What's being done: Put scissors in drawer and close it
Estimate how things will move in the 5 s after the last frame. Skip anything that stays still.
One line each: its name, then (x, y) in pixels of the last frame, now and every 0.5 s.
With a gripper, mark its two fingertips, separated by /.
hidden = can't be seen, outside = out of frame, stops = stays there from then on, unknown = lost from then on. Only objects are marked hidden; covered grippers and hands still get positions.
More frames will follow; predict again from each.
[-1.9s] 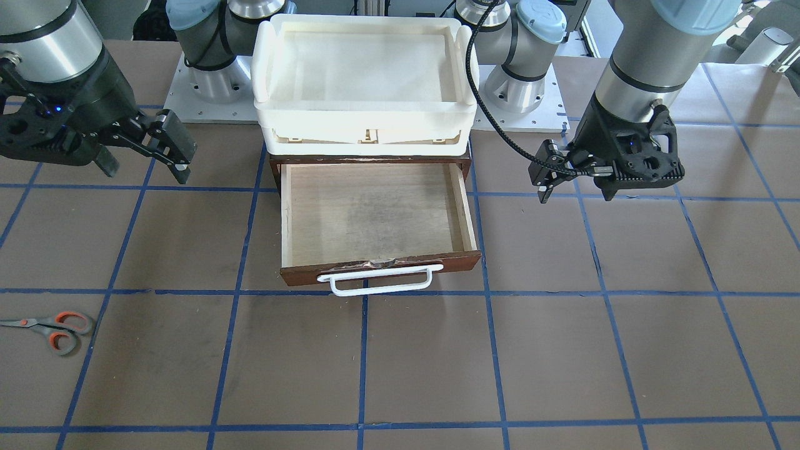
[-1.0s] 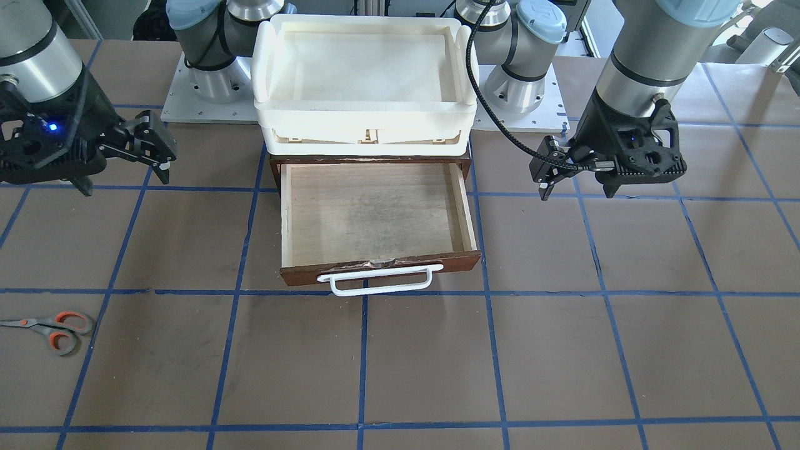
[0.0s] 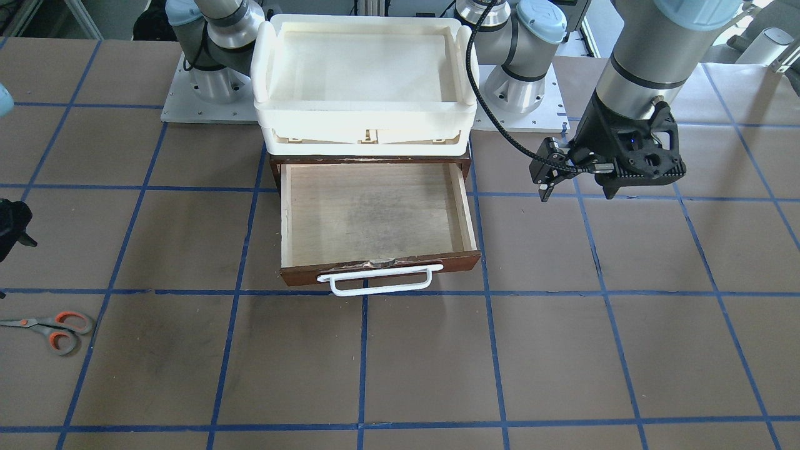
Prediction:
scissors with orange and grey handles: (40, 329) (40, 329) (40, 329) (40, 329) (41, 327) (43, 320) (31, 302) (16, 282) (85, 260) (204, 236) (322, 212)
robot's right gripper: (31, 246)/(0, 293) (47, 282)/(24, 327) (39, 304)/(20, 345) (49, 302)/(31, 348) (51, 304)/(35, 345) (42, 306)/(32, 333) (36, 314)/(31, 328) (1, 294)/outside (32, 243)/(21, 260) (208, 209)/(199, 224) (338, 194)/(334, 208)

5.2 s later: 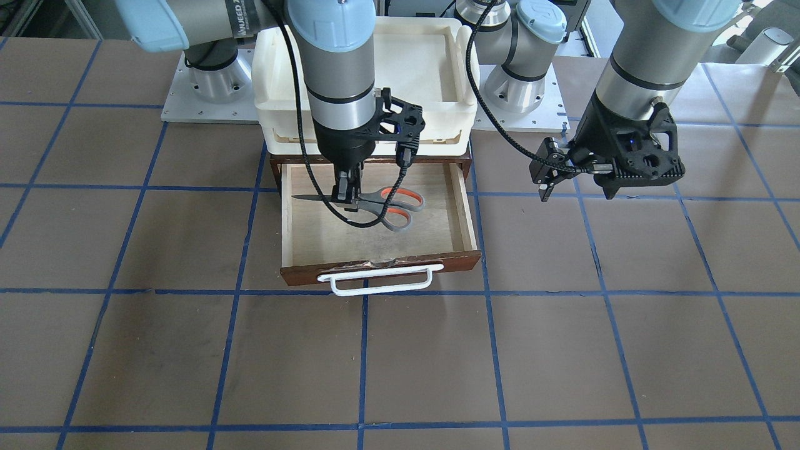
scissors with orange and grey handles: (365, 204) (372, 216) (380, 229) (382, 233) stops
robot's left gripper: (603, 195)/(544, 197) (603, 196)/(544, 198) (605, 194)/(546, 197) (608, 196)/(549, 199) (610, 201)/(551, 205) (608, 207)/(550, 210) stops
robot's right gripper: (361, 198)/(359, 211) (376, 214)/(377, 227) (376, 223)/(377, 236) (377, 227)/(378, 240) (377, 232)/(378, 245) (377, 233)/(378, 246) (376, 232)/(377, 245) (376, 232)/(377, 245) (376, 224)/(378, 251) (374, 207)/(375, 250) (296, 187)/(283, 235)

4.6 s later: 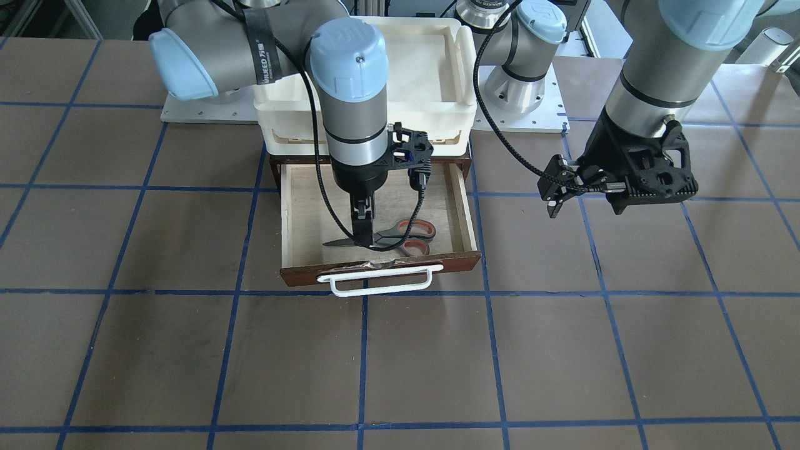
scissors with orange and grey handles: (384, 239) (384, 239) (384, 239) (384, 239) (384, 239) (384, 239) (383, 237) (383, 236) (382, 231) (380, 225) (379, 219)
wooden drawer with white handle: (378, 221) (378, 221) (378, 221) (378, 221) (378, 221) (377, 221) (377, 220) (376, 218) (375, 214) (374, 208) (373, 200)
robot's left gripper: (612, 209)/(553, 212) (611, 212)/(551, 218) (573, 256)/(512, 263) (510, 306)/(452, 312) (466, 327)/(413, 334) (449, 317)/(398, 322) (446, 303)/(397, 308) (446, 290)/(397, 296) (443, 283)/(394, 290) (443, 274)/(393, 281) (442, 266)/(393, 273)
robot's right gripper: (367, 200)/(367, 244) (256, 184)/(235, 232) (208, 161)/(159, 202) (205, 164)/(134, 180) (200, 160)/(131, 159) (195, 160)/(127, 154) (195, 159)/(128, 153) (198, 157)/(131, 151) stops

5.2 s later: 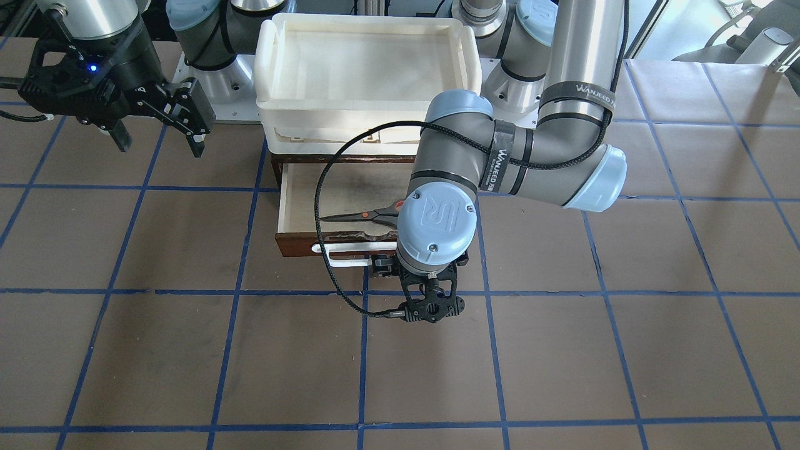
scissors with orange and grey handles: (379, 216) (379, 208) (378, 201) (378, 196) (378, 194) (378, 191) hidden hidden hidden hidden hidden
wooden drawer with white handle: (372, 198) (372, 191) (372, 184) (371, 180) (371, 178) (371, 175) (371, 169) (371, 163) (370, 158) (370, 154) (370, 151)
robot's left gripper: (440, 261)/(391, 268) (441, 254)/(391, 261) (437, 244)/(389, 252) (437, 235)/(389, 243) (438, 237)/(390, 246) (435, 234)/(387, 243) (431, 223)/(384, 231) (432, 211)/(386, 219) (432, 200)/(386, 210) (431, 196)/(386, 206) (431, 192)/(386, 202)

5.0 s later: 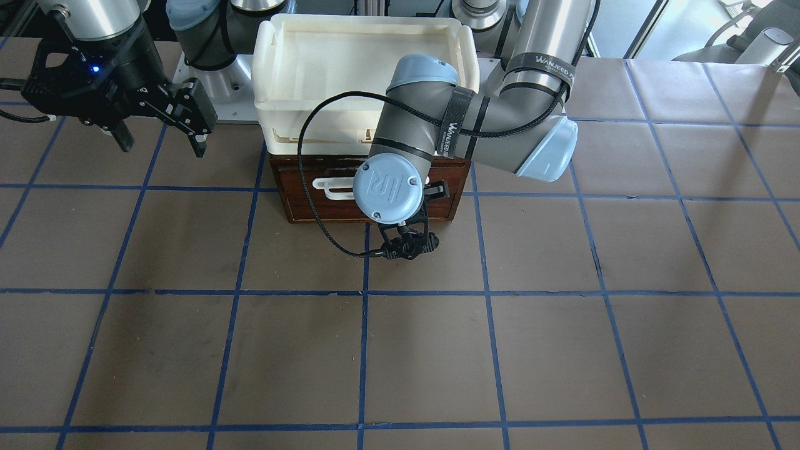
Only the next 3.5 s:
robot's left gripper: (431, 192)/(386, 202) (433, 198)/(387, 208) (466, 242)/(414, 253) (562, 266)/(502, 271) (642, 245)/(578, 249) (642, 215)/(580, 218) (647, 205)/(585, 210) (638, 205)/(577, 208)

